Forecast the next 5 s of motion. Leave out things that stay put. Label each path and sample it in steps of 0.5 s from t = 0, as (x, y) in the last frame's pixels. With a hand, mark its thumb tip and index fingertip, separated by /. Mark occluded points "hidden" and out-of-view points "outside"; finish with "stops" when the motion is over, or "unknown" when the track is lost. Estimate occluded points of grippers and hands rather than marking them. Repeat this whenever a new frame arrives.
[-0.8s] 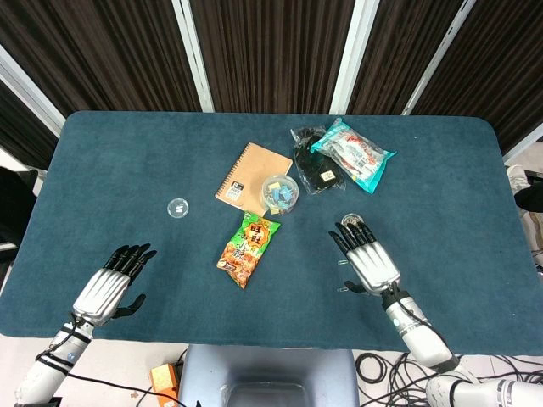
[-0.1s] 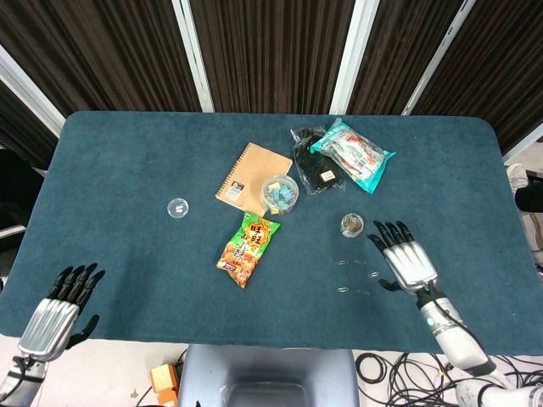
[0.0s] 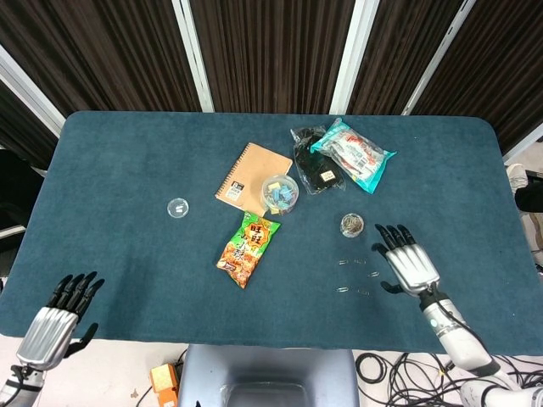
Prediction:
silver paper clip: (343, 289) (343, 289) (343, 289) (343, 291) hidden (344, 290) (356, 261) (358, 238) (359, 221) (355, 224) (352, 225)
left robot hand: (96, 325)/(103, 280) (101, 328)/(110, 284) (104, 330)/(113, 287) (103, 330)/(112, 287) (103, 330)/(112, 287) (102, 330)/(111, 287) (103, 329)/(114, 286) (103, 327)/(113, 284) (102, 326)/(113, 282) (103, 326)/(113, 283) (100, 324)/(109, 280)
right robot hand: (382, 283)/(372, 248) (363, 291)/(355, 267) (349, 295)/(343, 280) (345, 295)/(341, 285) (345, 295)/(343, 288) (345, 293)/(343, 286) (352, 263)/(352, 256) (356, 240)/(357, 233) (359, 223)/(361, 216) (360, 224)/(360, 210) (380, 235)/(377, 202)

